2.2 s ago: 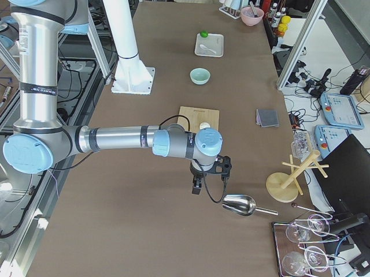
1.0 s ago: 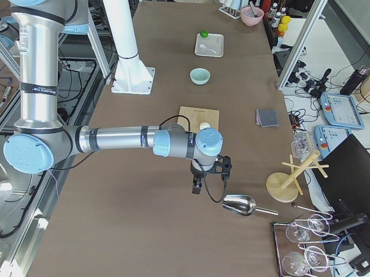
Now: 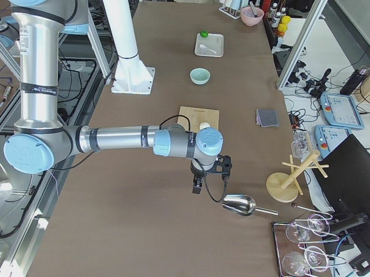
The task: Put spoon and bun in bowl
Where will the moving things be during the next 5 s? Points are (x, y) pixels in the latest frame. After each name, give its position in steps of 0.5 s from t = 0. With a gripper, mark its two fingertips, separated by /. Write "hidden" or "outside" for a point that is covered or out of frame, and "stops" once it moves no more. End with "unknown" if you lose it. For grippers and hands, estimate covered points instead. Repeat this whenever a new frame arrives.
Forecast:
white spoon: (207, 48) (207, 48) (207, 48) (207, 48) (207, 48) (207, 48) (207, 48) (207, 48) (207, 47) (207, 46) (210, 41)
left gripper: (196, 193)/(197, 190) (196, 192)/(197, 189) (197, 190)/(198, 186) (204, 176)/(205, 172) (211, 162)/(212, 158) (217, 148)/(218, 145) (217, 141)/(219, 138) (216, 137)/(219, 134) (216, 135)/(219, 133) (214, 134)/(217, 131) (209, 131)/(212, 128)
right gripper: outside outside outside outside outside (212, 44)/(217, 40) (211, 50)/(215, 45) (210, 52)/(214, 48) (210, 51)/(213, 47) (211, 48)/(212, 46) (214, 44)/(215, 42)

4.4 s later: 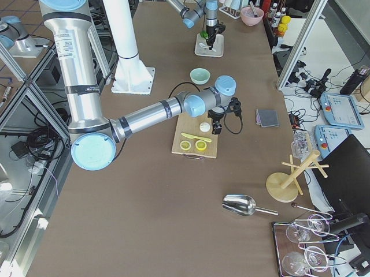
white spoon: (206, 47) (209, 43) (212, 38) (211, 40) (208, 50) (205, 58) hidden hidden hidden (206, 76) (206, 76)
white bun: (205, 127) (205, 127) (205, 127) (205, 127) (205, 118) (205, 110) (205, 105) (205, 99) (203, 90) (200, 77) (200, 72)
left gripper: (215, 134)/(219, 132) (211, 132)/(213, 129) (206, 129)/(208, 125) (205, 132)/(208, 127) (205, 122)/(207, 117) (205, 113)/(207, 108) (205, 107)/(207, 103) (205, 102)/(206, 98) (203, 92)/(204, 88) (200, 80)/(201, 75) (200, 74)/(201, 70)
right gripper: (210, 50)/(212, 47) (213, 45)/(215, 43) (217, 41)/(217, 39) (216, 43)/(217, 41) (213, 52)/(214, 50) (211, 60)/(211, 58) (210, 64)/(210, 62) (209, 69)/(209, 67) (213, 62)/(215, 58) (221, 49)/(224, 43) (224, 39)/(227, 32)

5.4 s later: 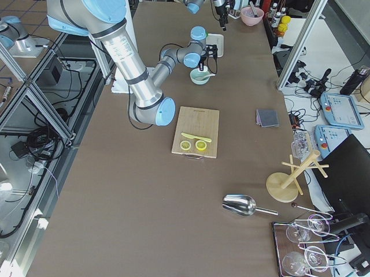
white bun: (201, 69) (202, 69) (199, 73) (197, 76) hidden hidden hidden (197, 76) stops
left gripper: (201, 71)/(202, 67) (202, 70)/(203, 66) (202, 73)/(202, 69) (201, 76)/(201, 72) (205, 97)/(205, 93) (207, 120)/(208, 117) (206, 160)/(206, 156) (204, 192)/(205, 188) (201, 192)/(202, 189) (199, 193)/(200, 189) (197, 193)/(199, 189)
right gripper: (224, 31)/(227, 24) (224, 31)/(227, 24) (224, 30)/(227, 24) (224, 30)/(227, 24) (225, 26)/(228, 20) (226, 22)/(229, 16) outside outside outside outside outside

